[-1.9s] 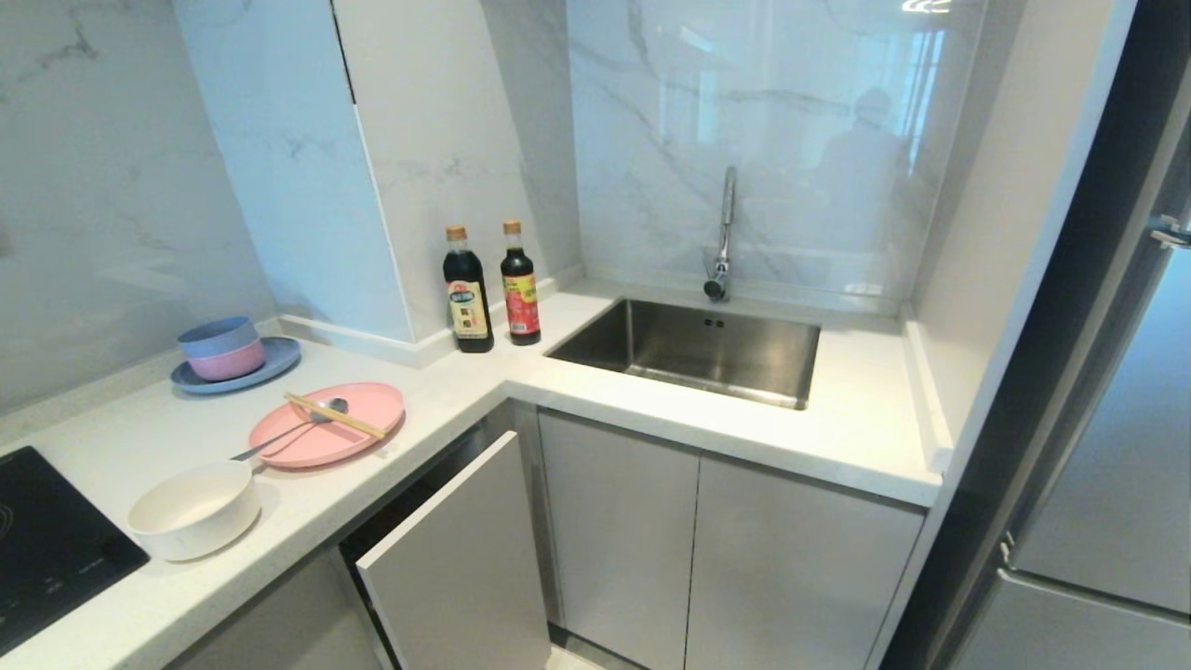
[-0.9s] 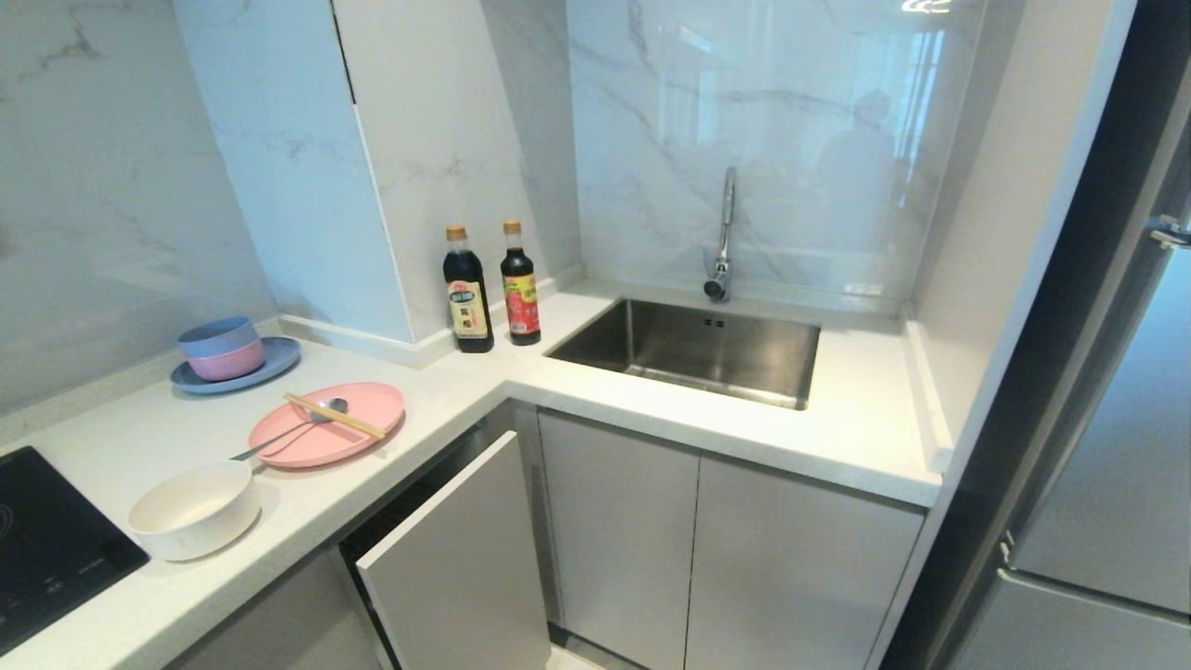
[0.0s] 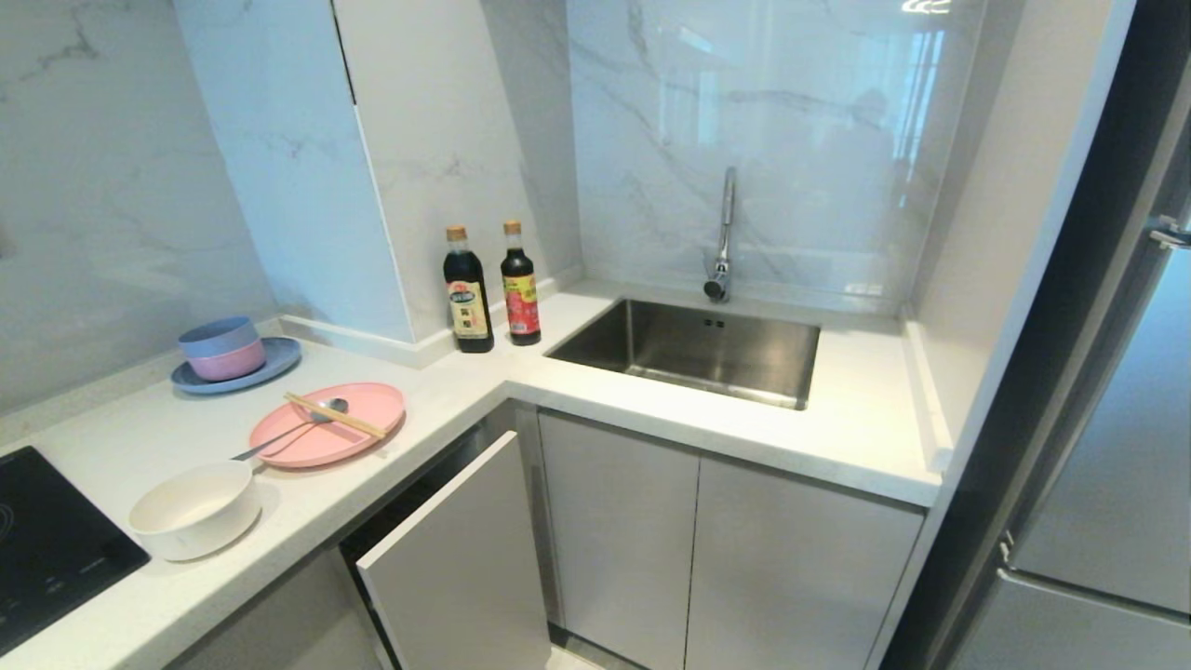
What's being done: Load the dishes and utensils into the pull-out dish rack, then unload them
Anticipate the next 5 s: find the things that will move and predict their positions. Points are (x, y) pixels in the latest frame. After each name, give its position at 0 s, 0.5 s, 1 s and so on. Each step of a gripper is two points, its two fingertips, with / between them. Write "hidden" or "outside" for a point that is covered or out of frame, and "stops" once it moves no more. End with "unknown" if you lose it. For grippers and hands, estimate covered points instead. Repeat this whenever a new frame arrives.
robot's left gripper: outside outside (178, 360)/(180, 360) (306, 416)/(308, 416) (380, 444)/(381, 444) (413, 458)/(414, 458) (433, 490)/(434, 491) (422, 493)/(458, 501) (417, 498)/(474, 511) (418, 508)/(481, 522) (425, 516)/(491, 530)

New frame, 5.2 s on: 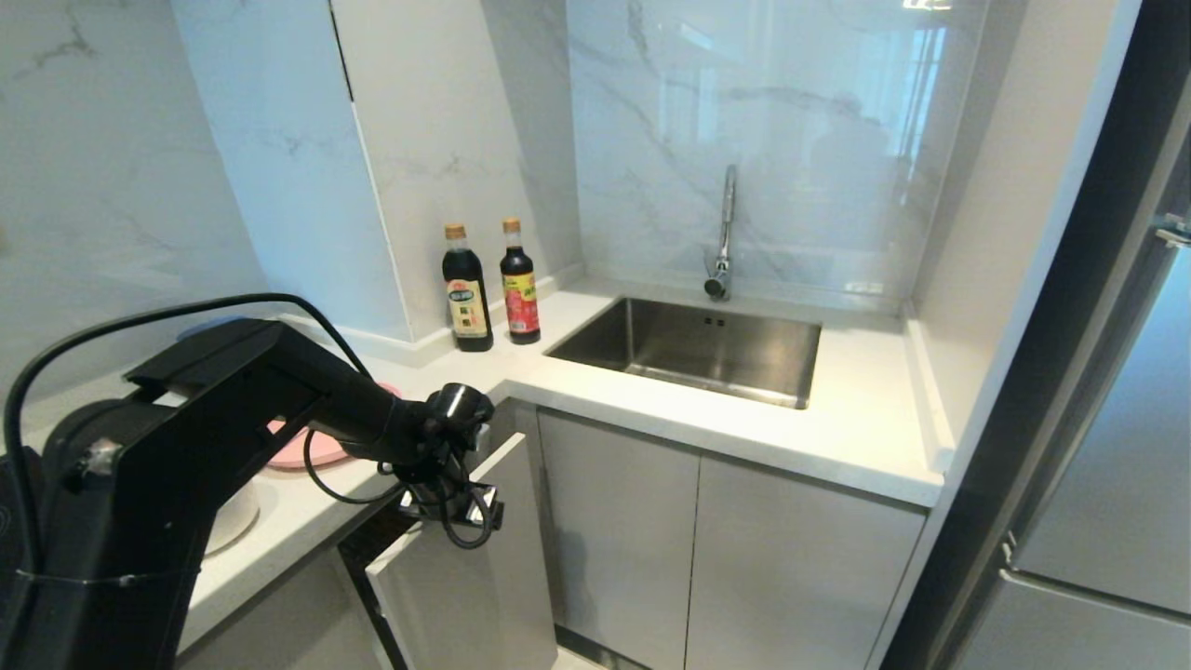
pull-out dish rack drawer: (434, 558) (458, 568) (491, 581) (518, 591) (524, 593) stops
robot's left gripper: (433, 518)/(500, 533) (465, 527)/(534, 541) (510, 543)/(583, 556) (565, 579)/(646, 595) (589, 597)/(675, 612) (580, 566)/(667, 577) (542, 467)/(606, 468) (432, 313)/(434, 313) (24, 163)/(27, 163) outside outside

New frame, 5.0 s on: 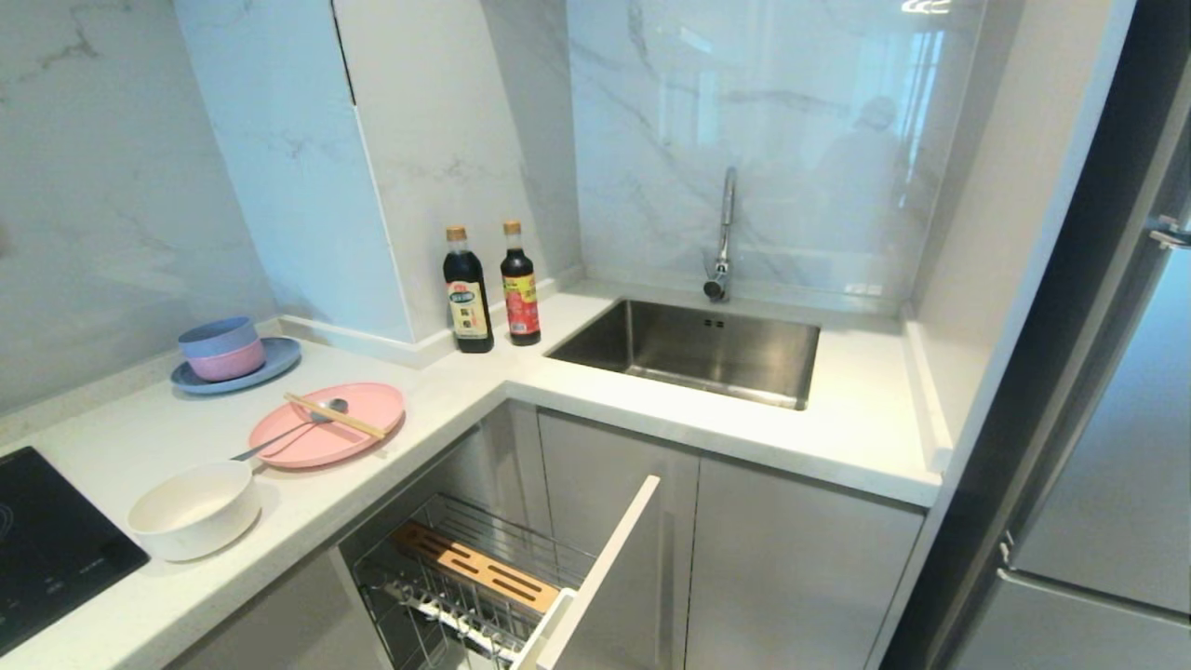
pull-out dish rack drawer: (530, 596) (530, 596) (530, 596) (530, 596) (530, 596) (528, 592) (522, 580) (515, 564) (507, 548) (499, 531) (488, 516)
white bowl: (194, 510) (194, 510) (194, 510) (194, 510) (194, 510) (184, 509) (150, 507) (102, 510) (52, 515) (9, 521) hidden

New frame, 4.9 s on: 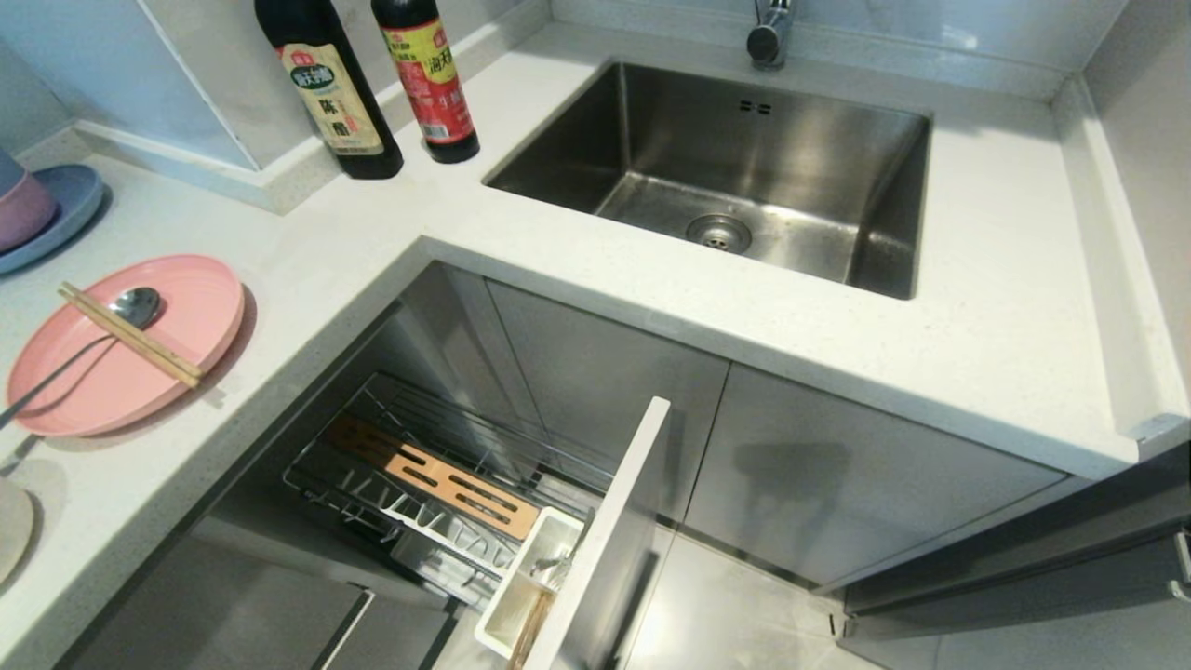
pull-out dish rack drawer: (491, 519) (479, 507) stops

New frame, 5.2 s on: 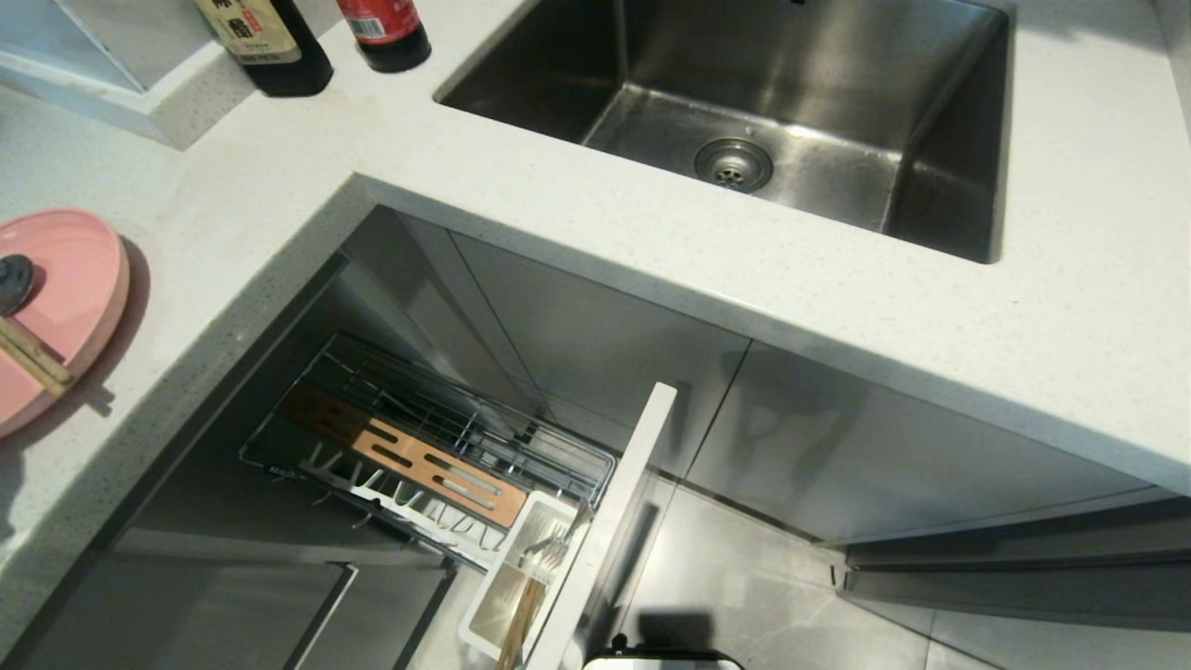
white bowl: hidden hidden hidden hidden hidden hidden hidden (78, 167) (172, 229) (282, 314) (346, 363)
robot's left gripper: outside outside outside outside outside outside outside outside (84, 76)/(83, 73) (265, 223)/(265, 221) (323, 292)/(323, 290)

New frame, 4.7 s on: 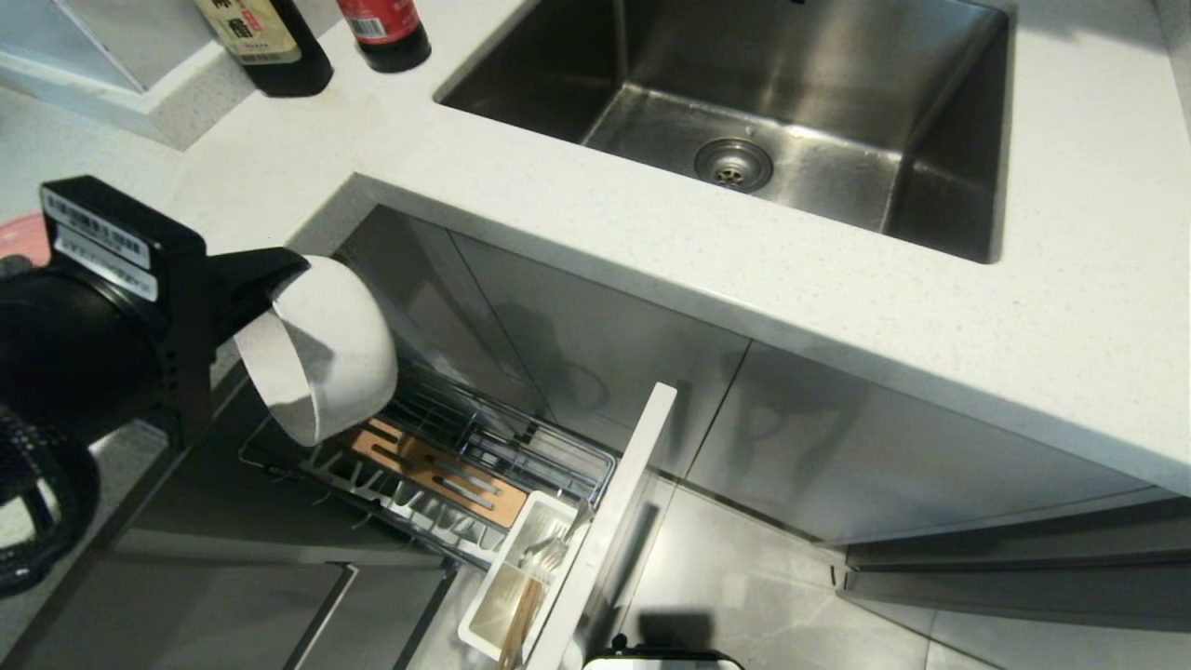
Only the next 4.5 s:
white bowl: (316, 348) (372, 376) (421, 396) (448, 427) (473, 441) (482, 474) (486, 479) (485, 447) (488, 433) (488, 421)
robot's left gripper: (296, 262)/(296, 260) (353, 301)/(353, 299) (399, 332)/(399, 331) (431, 366)/(431, 364) (452, 391)/(453, 389) (466, 426)/(466, 425) (477, 444)/(478, 443) (470, 406)/(470, 404) (476, 399)/(476, 398) (472, 388)/(472, 387)

